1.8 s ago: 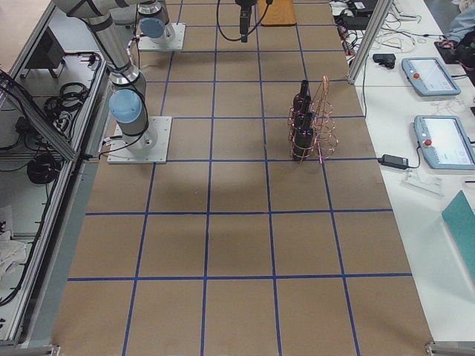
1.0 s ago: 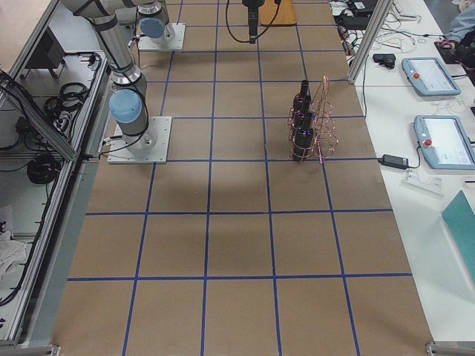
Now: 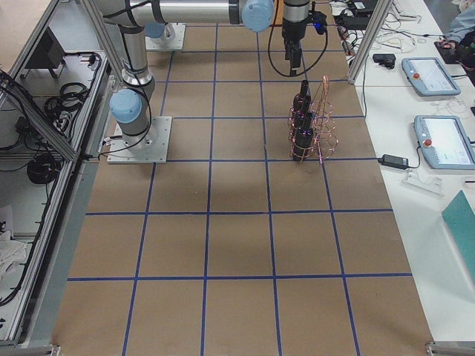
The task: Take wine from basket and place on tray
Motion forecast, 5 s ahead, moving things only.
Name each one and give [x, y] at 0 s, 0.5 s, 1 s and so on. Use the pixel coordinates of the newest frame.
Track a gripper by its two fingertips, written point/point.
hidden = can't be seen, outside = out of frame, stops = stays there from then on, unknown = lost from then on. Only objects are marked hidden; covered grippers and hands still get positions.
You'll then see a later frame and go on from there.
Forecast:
dark wine bottle: [304, 123] [304, 123] [304, 121] [304, 114] [304, 108] [286, 91] [268, 76] [252, 64] [238, 52] [235, 41] [235, 40]
right gripper: [293, 76]/[292, 71] [302, 94]/[301, 88] [308, 103]/[307, 98] [308, 94]/[307, 90] [308, 85]/[307, 82] [290, 67]/[289, 63] [271, 52]/[271, 49] [254, 41]/[254, 37] [240, 29]/[240, 26] [235, 19]/[235, 17] [235, 16]/[235, 14]

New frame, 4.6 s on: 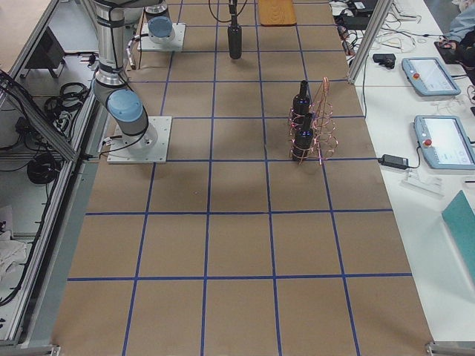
right gripper: [234, 17]/[234, 15] [235, 16]/[235, 13] [236, 15]/[236, 12] [242, 20]/[242, 17] [253, 33]/[253, 30] [257, 42]/[257, 39] [259, 50]/[258, 47] [260, 55]/[259, 51] [260, 52]/[260, 48] [260, 47]/[260, 44] [260, 42]/[259, 39]

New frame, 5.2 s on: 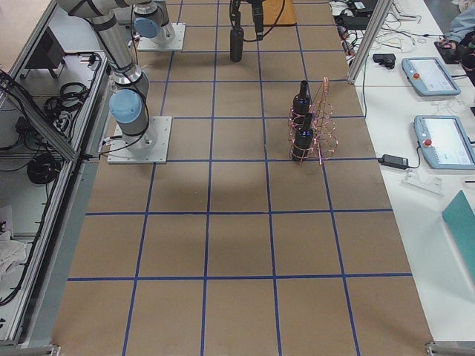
dark wine bottle: [236, 42] [236, 42] [235, 42] [238, 40] [245, 34] [256, 21] [268, 7] [274, 2] [276, 2] stops

